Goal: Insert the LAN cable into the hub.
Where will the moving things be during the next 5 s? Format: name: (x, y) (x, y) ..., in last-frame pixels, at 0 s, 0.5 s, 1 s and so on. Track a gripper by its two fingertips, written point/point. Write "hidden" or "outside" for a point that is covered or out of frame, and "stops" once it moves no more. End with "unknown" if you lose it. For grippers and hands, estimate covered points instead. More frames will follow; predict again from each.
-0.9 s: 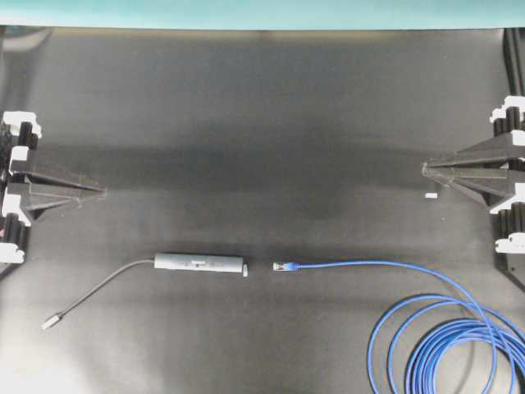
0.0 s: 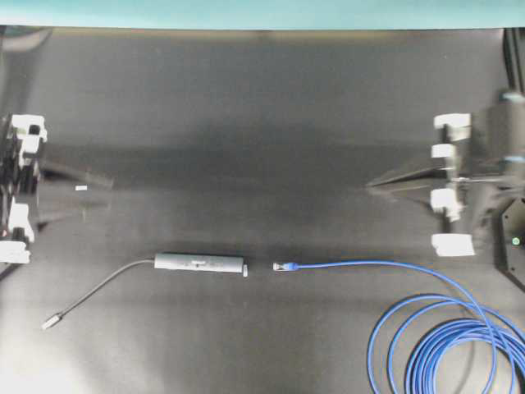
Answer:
grey USB hub: (195, 263) (195, 263) (195, 263) (195, 263) (195, 263) (195, 263) (192, 261) (188, 257) (179, 255) stops
robot's left gripper: (120, 176)/(117, 199) (125, 179)/(117, 227) (128, 198)/(121, 241) (169, 232)/(162, 273) (196, 230)/(193, 269) (208, 243)/(205, 280) (208, 255)/(207, 273) (209, 243)/(208, 261) (199, 242)/(198, 261) stops
robot's right gripper: (373, 187)/(373, 179) (341, 224)/(344, 166) (339, 224)/(343, 168) (339, 224)/(343, 168) (342, 222)/(346, 166) (346, 225)/(350, 169) (347, 229)/(350, 173) (323, 280)/(320, 225) (297, 292)/(296, 243) (284, 289)/(285, 245) (287, 272)/(287, 255)

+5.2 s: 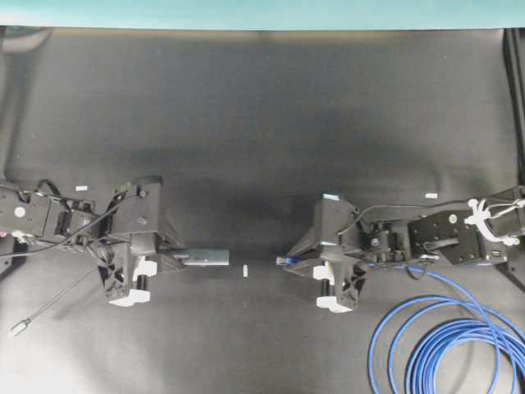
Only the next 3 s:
grey USB hub: (180, 258) (187, 257) (191, 254) (191, 251) (193, 248) stops
robot's left gripper: (199, 245)/(198, 264) (207, 245)/(205, 265) (211, 242)/(209, 262) (211, 239)/(209, 259) (214, 235)/(213, 255) (219, 233)/(218, 253) (219, 233)/(218, 253)
robot's right gripper: (287, 270)/(287, 258) (257, 265)/(258, 252) (245, 264)/(246, 251) (243, 262)/(244, 249) (242, 258)/(243, 245) stops

